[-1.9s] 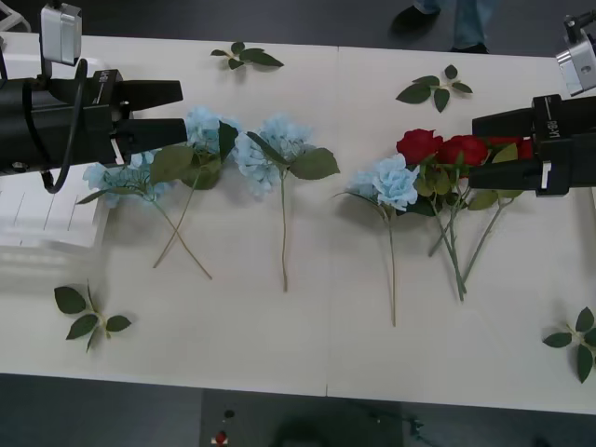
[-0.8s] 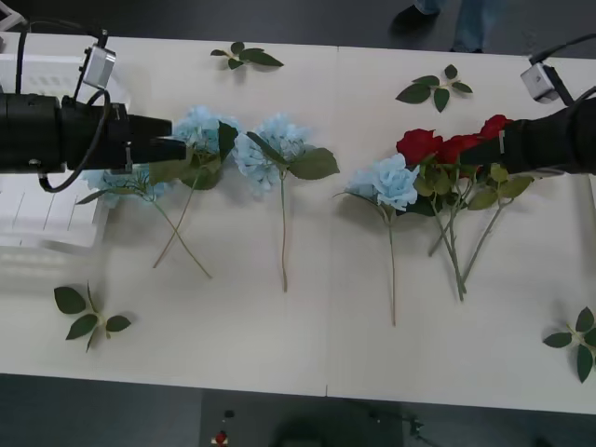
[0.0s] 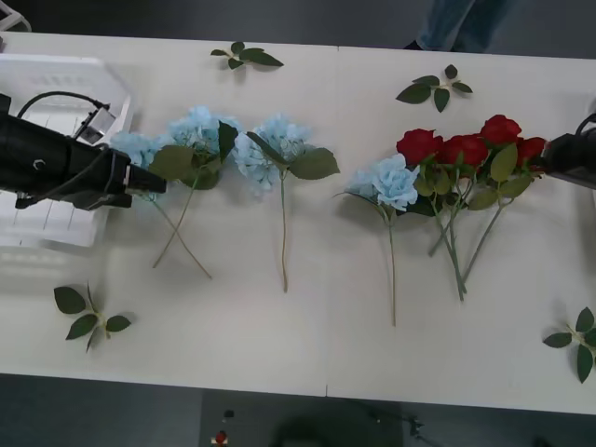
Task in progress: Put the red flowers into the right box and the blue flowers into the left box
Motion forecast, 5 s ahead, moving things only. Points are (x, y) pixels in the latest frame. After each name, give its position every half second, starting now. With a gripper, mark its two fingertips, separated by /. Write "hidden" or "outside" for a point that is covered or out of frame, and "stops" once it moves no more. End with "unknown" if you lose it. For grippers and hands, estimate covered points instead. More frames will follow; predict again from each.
blue hydrangea: (144, 188) (147, 187) (147, 187) (147, 187) (147, 187) (147, 187) (147, 187) (148, 187) (150, 187) (142, 180) (119, 152)
red rose: (506, 192) (507, 192) (505, 193) (505, 194) (513, 187) (577, 153) hidden hidden hidden hidden hidden
robot's left gripper: (164, 186)/(134, 200) (155, 179)/(118, 180) (157, 225)/(118, 222) (170, 224)/(129, 222) (179, 195)/(142, 201) (192, 195)/(159, 213) (183, 206)/(147, 219) (173, 190)/(137, 203) (179, 197)/(166, 201) (164, 192)/(164, 192) (141, 162)/(141, 162)
robot's right gripper: (534, 164)/(586, 180) (504, 173)/(546, 196) (501, 179)/(541, 203) (505, 186)/(520, 194) (515, 187)/(515, 187) outside outside outside outside (522, 167)/(576, 187) (489, 176)/(530, 201)

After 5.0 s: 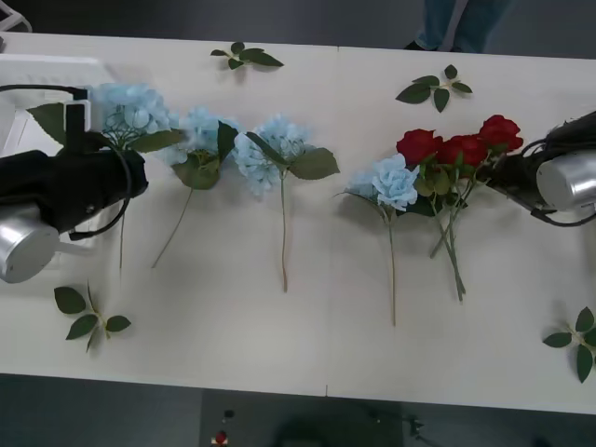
blue hydrangea: (119, 152) (24, 75) hidden (21, 160) stops
blue hydrangea: (195, 168) (195, 168) (195, 168) (195, 168) (195, 168) (195, 168) (195, 168) (195, 168) (191, 157) (167, 116) (114, 117)
red rose: (482, 170) (476, 165) (478, 167) (476, 167) (476, 168) (483, 171) (497, 168) (594, 93) hidden hidden hidden
red rose: (457, 195) (453, 187) (453, 187) (447, 190) stops
robot's left gripper: (141, 162)/(141, 162) (39, 93)/(38, 93) outside outside (116, 171)/(66, 155) (177, 175)/(130, 159) (202, 196)/(160, 177) (223, 199)/(182, 181) (205, 190)/(199, 187) (137, 119)/(137, 119) outside
robot's right gripper: (489, 176)/(530, 201) (474, 157)/(512, 184) (490, 148)/(528, 176) (455, 151)/(492, 176) (462, 159)/(500, 183) (479, 170)/(488, 175) (499, 169)/(499, 169) outside outside outside (567, 150)/outside

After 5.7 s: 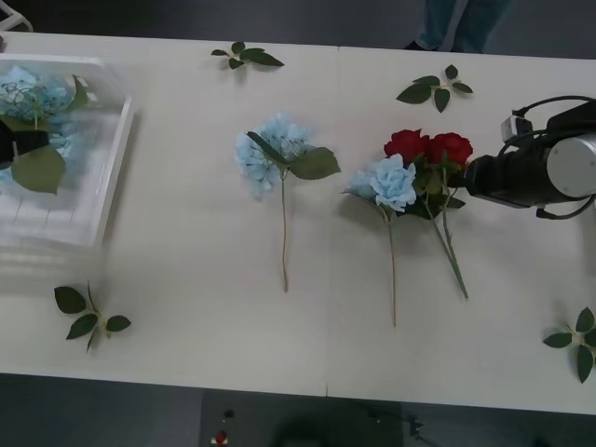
blue hydrangea: (39, 119) (89, 130) (92, 134) stops
blue hydrangea: (282, 176) (282, 176) (282, 176) (282, 176) (280, 172) (267, 153) (234, 131) (118, 94) (2, 58) (13, 126) (13, 128)
red rose: (447, 193) (447, 193) (445, 193) (451, 191) (465, 185) hidden hidden hidden hidden hidden hidden
robot's left gripper: (36, 136)/outside (177, 144)/(136, 123) (262, 204)/(221, 186) (304, 208)/(259, 194) (295, 199)/(256, 188) (273, 199)/(269, 197) (230, 139)/(229, 139) (56, 74)/(56, 74) outside outside (40, 116)/outside
robot's right gripper: (454, 182)/(498, 194) (434, 185)/(478, 194) (428, 194)/(465, 200) (446, 195)/(446, 195) (475, 177)/(475, 177) outside outside outside (563, 159)/outside (464, 190)/(514, 202) (426, 202)/(475, 205)

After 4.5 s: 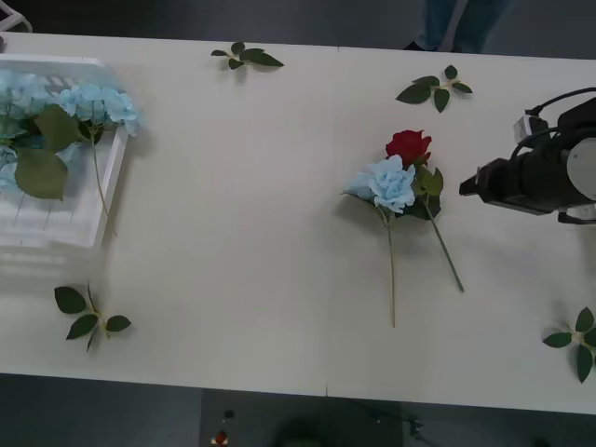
red rose: (423, 188) (423, 188) (423, 188) (429, 187) (464, 172) (589, 116) hidden hidden hidden (594, 245) hidden
robot's left gripper: outside (40, 116)/outside (213, 166)/(170, 137) (229, 224)/(208, 185) (208, 201)/(194, 167) (209, 202)/(194, 167) (209, 202)/(194, 167) (209, 202)/(194, 167) (210, 200)/(195, 165) (215, 199)/(200, 164) (215, 197)/(199, 163)
robot's right gripper: (464, 190)/(514, 202) (426, 202)/(475, 205) (404, 184)/(449, 190) (417, 190)/(432, 191) (443, 182)/(444, 182) outside outside outside (564, 169)/outside (484, 224)/(531, 241) (424, 246)/(474, 246)

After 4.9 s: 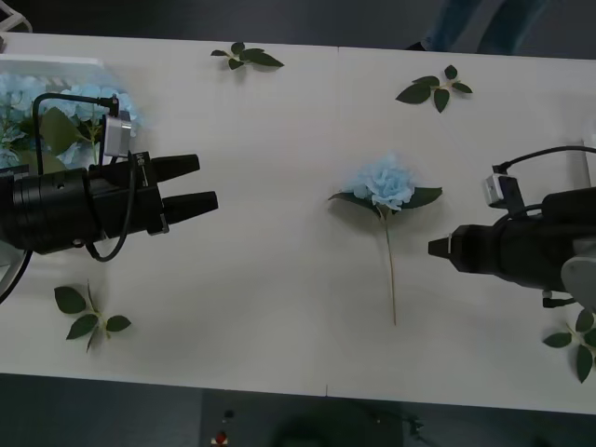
blue hydrangea: (385, 209) (385, 209) (385, 209) (386, 209) (392, 188) (399, 139) (400, 96) (374, 85) (349, 89) (330, 96) (310, 104)
robot's left gripper: (215, 197)/(199, 163) (215, 198)/(200, 164) (215, 198)/(200, 164) (215, 197)/(200, 164) (215, 197)/(200, 164) (217, 193)/(202, 160) (277, 142)/(258, 122) (319, 158)/(299, 139) (355, 219)/(336, 191) (345, 235)/(335, 219) (344, 221)/(334, 208)
robot's right gripper: (434, 248)/(483, 253) (380, 240)/(427, 240) (367, 223)/(412, 223) (374, 222)/(395, 222) (377, 215)/(377, 215) (403, 136)/(404, 136) (394, 113)/(395, 113) (363, 106)/(364, 106) (310, 131)/(310, 130) (298, 134)/(298, 133) (298, 134)/(298, 133)

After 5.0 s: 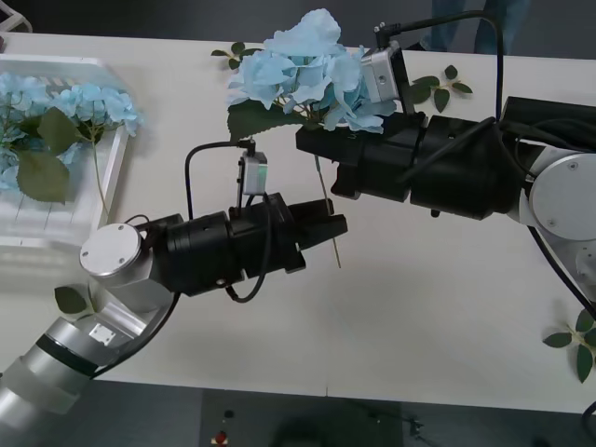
blue hydrangea: (310, 104) (309, 104) (306, 103) (181, 50) (38, 20) hidden (24, 146) stops
robot's left gripper: (344, 221)/(334, 208) (339, 195)/(339, 195) (339, 194)/(339, 194) (271, 154)/(271, 154) (73, 79)/(73, 79) outside outside (39, 118)/(16, 81) (155, 225)/(161, 180) (147, 160)/(144, 124) (148, 162)/(144, 124)
robot's right gripper: (298, 134)/(298, 133) (298, 133)/(298, 133) (289, 138)/(310, 117) (316, 116)/(355, 88) (477, 123)/(501, 94) (565, 150)/(553, 111) (561, 148)/(541, 103) (560, 155)/(537, 108) stops

